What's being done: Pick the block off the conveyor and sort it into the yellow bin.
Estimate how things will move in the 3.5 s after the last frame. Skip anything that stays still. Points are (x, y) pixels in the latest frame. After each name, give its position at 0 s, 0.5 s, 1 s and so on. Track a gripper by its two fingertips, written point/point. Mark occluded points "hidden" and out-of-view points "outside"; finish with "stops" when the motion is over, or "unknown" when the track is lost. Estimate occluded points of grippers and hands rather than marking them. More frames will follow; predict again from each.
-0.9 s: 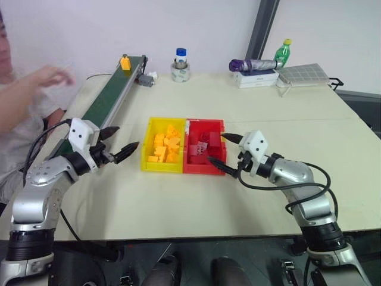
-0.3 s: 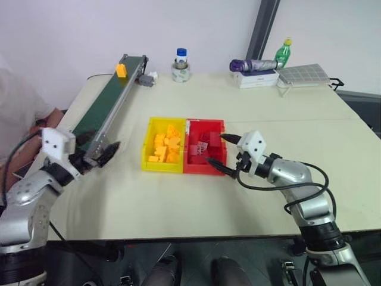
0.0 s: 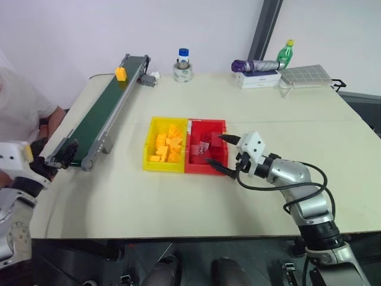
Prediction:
yellow block: (121, 74) (114, 80) (109, 88) (102, 97) (96, 106) (90, 116) (98, 122) (153, 118)
left gripper: (47, 138)/(77, 141) (42, 142)/(73, 140) (45, 142)/(76, 141) (60, 119)/(89, 120) (67, 112)/(94, 116) (72, 119)/(96, 122) (89, 118)/(105, 120) (148, 113)/(162, 118)

